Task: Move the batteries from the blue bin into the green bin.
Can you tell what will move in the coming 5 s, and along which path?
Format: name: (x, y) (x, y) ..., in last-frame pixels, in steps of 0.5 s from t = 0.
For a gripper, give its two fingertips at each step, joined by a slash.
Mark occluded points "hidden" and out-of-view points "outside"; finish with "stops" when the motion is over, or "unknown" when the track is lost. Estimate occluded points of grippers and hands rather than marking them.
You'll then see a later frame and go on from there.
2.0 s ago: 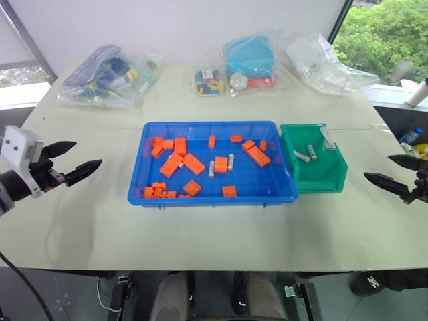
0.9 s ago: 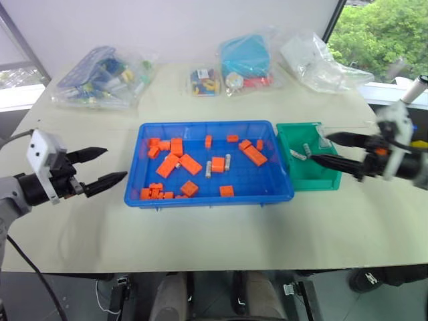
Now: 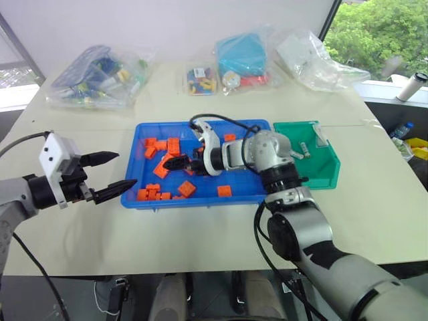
grey battery: hidden (162, 167) (159, 168) (159, 168) (160, 168) (154, 171) (151, 172) (150, 172) (151, 172) (152, 171) (156, 159)
long orange brick: (165, 166) (156, 171) (152, 171) (153, 172) (154, 171) (149, 174) (164, 167) (212, 146) (215, 147) (217, 147) hidden
long orange brick: (187, 165) (175, 167) (178, 159) (180, 158) (178, 157) (176, 159) hidden (174, 160) hidden hidden hidden
left gripper: (120, 154)/(138, 181) (116, 149)/(136, 175) (116, 148)/(136, 174) (117, 146)/(136, 171) (117, 146)/(136, 172) (117, 145)/(137, 171) (118, 142)/(138, 168) (122, 142)/(141, 168) (113, 147)/(132, 173) (104, 152)/(124, 179) (117, 151)/(135, 178)
right gripper: (172, 164)/(163, 166) (165, 165)/(149, 159) (165, 152)/(152, 152) (162, 163)/(150, 162) (157, 164)/(144, 161) (155, 167)/(145, 166) (173, 158)/(166, 158) (215, 133)/(208, 132) (181, 149)/(177, 153) (148, 165)/(146, 175) (158, 152)/(155, 164)

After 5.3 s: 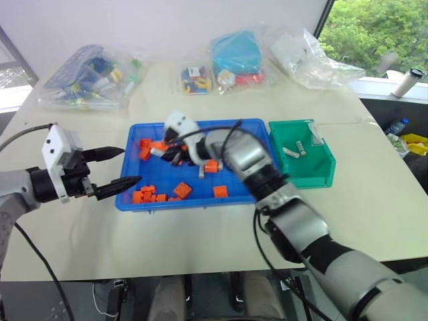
grey battery: (158, 152) (264, 143) hidden hidden hidden hidden hidden hidden hidden hidden hidden
grey battery: (201, 170) (203, 169) (201, 170) (203, 169) (205, 169) (204, 169) (204, 169) (237, 136) hidden hidden hidden
left gripper: (125, 150)/(142, 178) (146, 146)/(162, 174) (155, 144)/(169, 172) (151, 143)/(167, 171) (146, 143)/(163, 171) (145, 142)/(163, 170) (144, 138)/(163, 166) (148, 136)/(165, 164) (155, 135)/(171, 163) stops
right gripper: (164, 144)/(160, 157) (268, 139)/(263, 143) (281, 125)/(270, 132) (232, 139)/(218, 157) (208, 158)/(198, 180) (203, 160)/(198, 181) (204, 161)/(198, 179) (237, 127)/(228, 143) (288, 120)/(271, 139) (266, 135)/(253, 160) (234, 146)/(225, 170)

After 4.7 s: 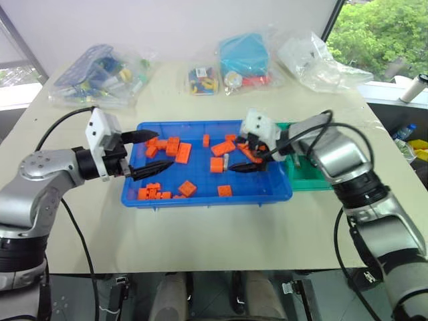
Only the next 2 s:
grey battery: (226, 162) (224, 162) (231, 154) (265, 134) (296, 160)
right gripper: (237, 140)/(228, 168) (233, 149)/(222, 171) (234, 145)/(227, 162) (269, 121)/(257, 140) (308, 134)/(287, 154)

